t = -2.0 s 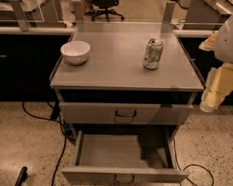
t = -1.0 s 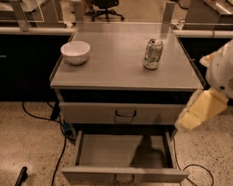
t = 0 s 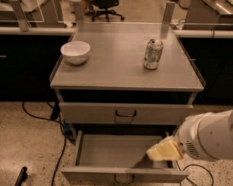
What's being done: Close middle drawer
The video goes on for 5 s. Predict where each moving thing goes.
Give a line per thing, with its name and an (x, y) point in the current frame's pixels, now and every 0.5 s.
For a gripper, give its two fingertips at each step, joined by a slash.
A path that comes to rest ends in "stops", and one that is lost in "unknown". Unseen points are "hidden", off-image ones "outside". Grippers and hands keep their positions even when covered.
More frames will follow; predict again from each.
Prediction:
robot gripper: (149, 154)/(186, 120) (157, 144)/(175, 127) (163, 139)/(167, 134) (159, 150)/(163, 146) (159, 160)/(162, 157) (158, 165)/(161, 162) (158, 170)/(160, 167) (157, 172)/(160, 169) (156, 178)/(158, 176) (159, 182)/(161, 179) (160, 183)/(163, 181)

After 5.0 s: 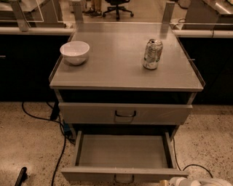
gray drawer with metal handle: (124, 156) (124, 156) (124, 156) (124, 154) (124, 152) (124, 150) (124, 149) (124, 145) (123, 140) (123, 136) (123, 132)
robot gripper: (160, 183)/(163, 181) (156, 181)/(159, 179) (151, 178)/(154, 175) (150, 175)/(152, 172) (148, 172)/(150, 169) (147, 169)/(149, 167) (147, 169)/(150, 166) (153, 163)/(155, 161) (158, 156)/(161, 154) (161, 150)/(163, 147) (161, 144)/(163, 142)

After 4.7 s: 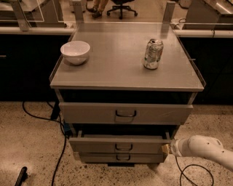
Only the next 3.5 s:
gray drawer with metal handle: (123, 134) (123, 131) (123, 129) stops
robot gripper: (162, 147)/(164, 145) (160, 142)/(163, 140) (160, 141)/(162, 138) (160, 141)/(162, 138) (162, 145)/(164, 142) (163, 149)/(166, 147) (163, 150)/(165, 147) (161, 150)/(168, 147)

